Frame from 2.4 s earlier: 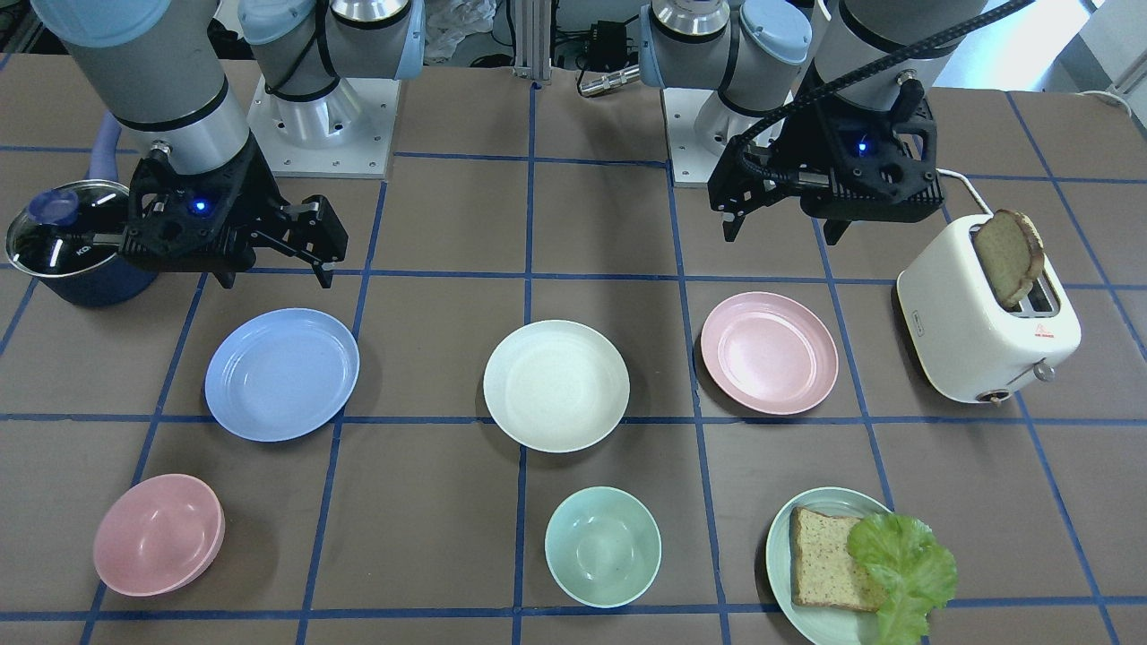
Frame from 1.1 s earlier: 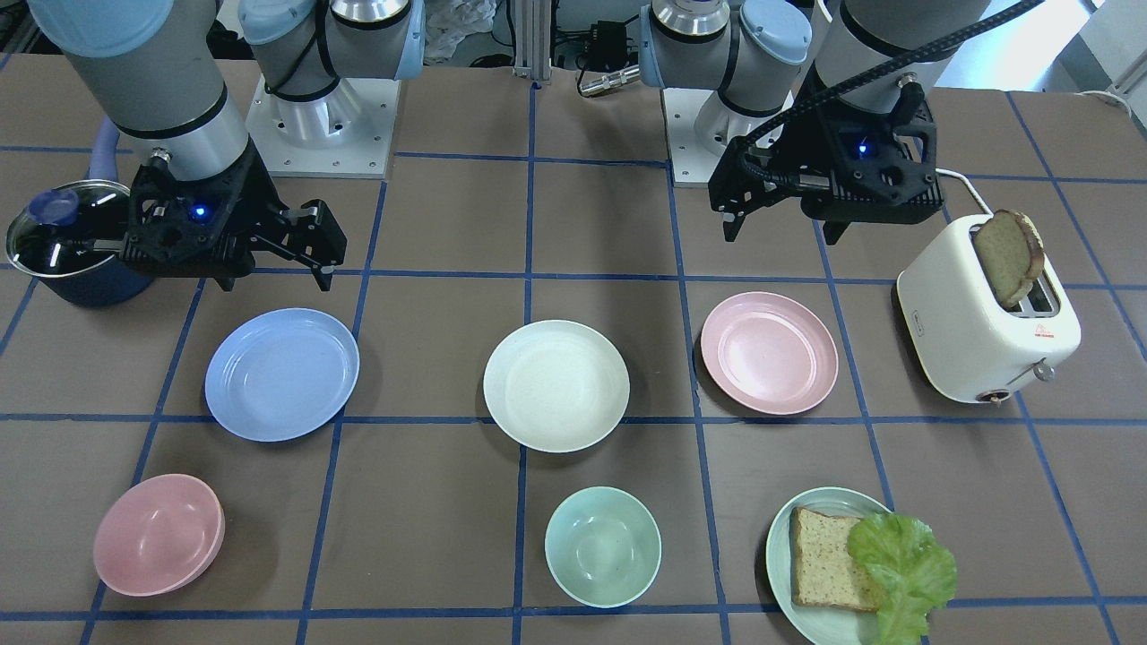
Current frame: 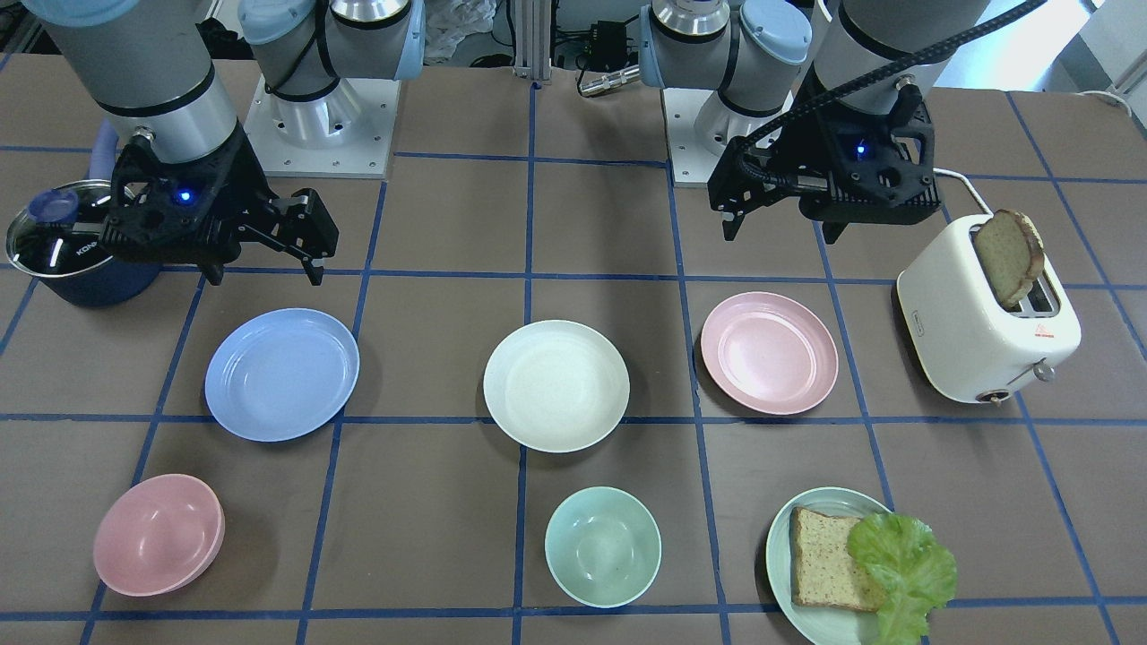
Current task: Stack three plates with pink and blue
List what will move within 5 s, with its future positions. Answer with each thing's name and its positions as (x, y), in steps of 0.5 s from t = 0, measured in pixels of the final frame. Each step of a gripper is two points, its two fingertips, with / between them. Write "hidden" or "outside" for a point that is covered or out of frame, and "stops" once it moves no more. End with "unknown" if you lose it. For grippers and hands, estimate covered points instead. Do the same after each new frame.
pink plate: (769, 353) (769, 353) (769, 353) (769, 353) (767, 354) (752, 359) (737, 364) (717, 369) (632, 371) (598, 377) (566, 384)
robot's left gripper: (823, 236)/(732, 233) (822, 229)/(731, 226) (796, 288)/(717, 287) (749, 338)/(685, 337) (726, 341)/(672, 341) (706, 345)/(689, 344) (701, 346)/(696, 345) (655, 354)/(652, 354) (561, 355)/(558, 355) (502, 367)/(498, 367) (513, 376)/(486, 374)
robot's right gripper: (317, 280)/(226, 279) (314, 277)/(223, 276) (314, 278)/(223, 277) (314, 278)/(224, 277) (317, 279)/(228, 278) (308, 287)/(220, 285) (247, 305)/(167, 300) (219, 320)/(143, 314) (219, 334)/(150, 329) (238, 354)/(174, 348) (249, 363)/(200, 358)

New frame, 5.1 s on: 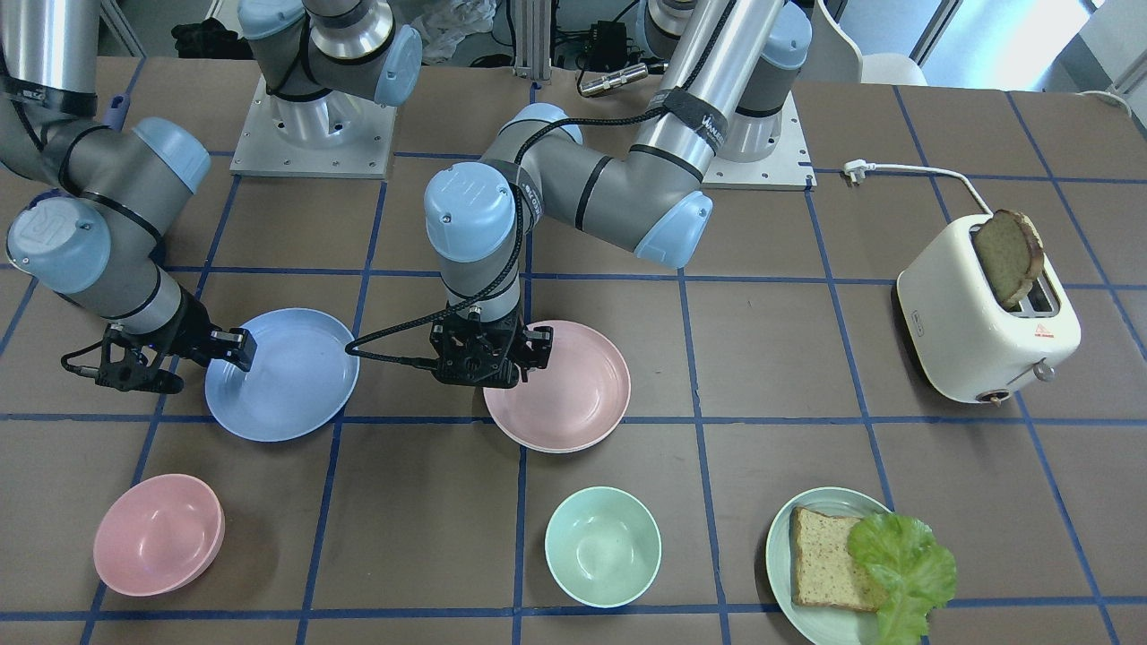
blue plate: (281, 374) (292, 376) (300, 377) (306, 378) (310, 369) (328, 361) (384, 358) (455, 360) (534, 366) (559, 371) (558, 377)
robot's left gripper: (520, 376)/(480, 373) (547, 347)/(475, 341) (602, 306)/(520, 301) (724, 247)/(637, 250) (786, 226)/(698, 235) (812, 227)/(724, 235) (816, 233)/(728, 238) (814, 227)/(727, 232) stops
robot's right gripper: (250, 364)/(208, 360) (243, 368)/(228, 367) (244, 371)/(237, 370) (251, 368)/(243, 367) (246, 355)/(243, 354) (248, 340)/(245, 339) (291, 334)/(287, 334) (416, 339)/(413, 339) (489, 346)/(486, 346) (497, 345)/(494, 345) (501, 345)/(497, 345)

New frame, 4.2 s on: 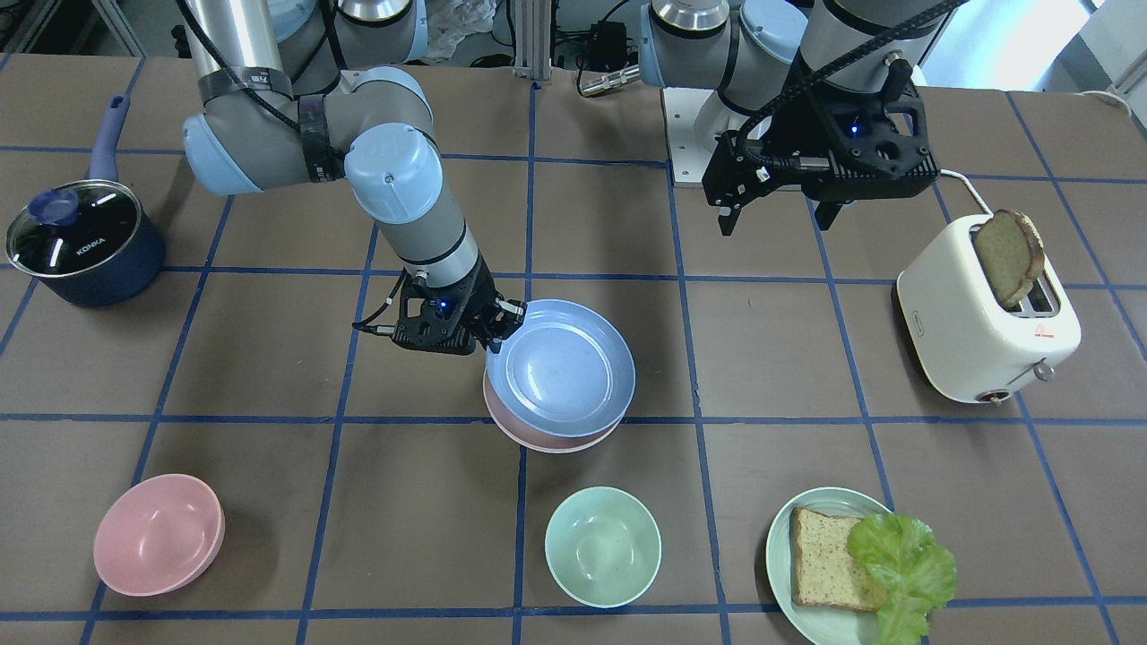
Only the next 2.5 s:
robot's right gripper: (495, 345)/(491, 345) (497, 343)/(493, 343) (504, 347)/(496, 346) (506, 363)/(462, 357) (455, 379)/(388, 373) (358, 362)/(274, 358)

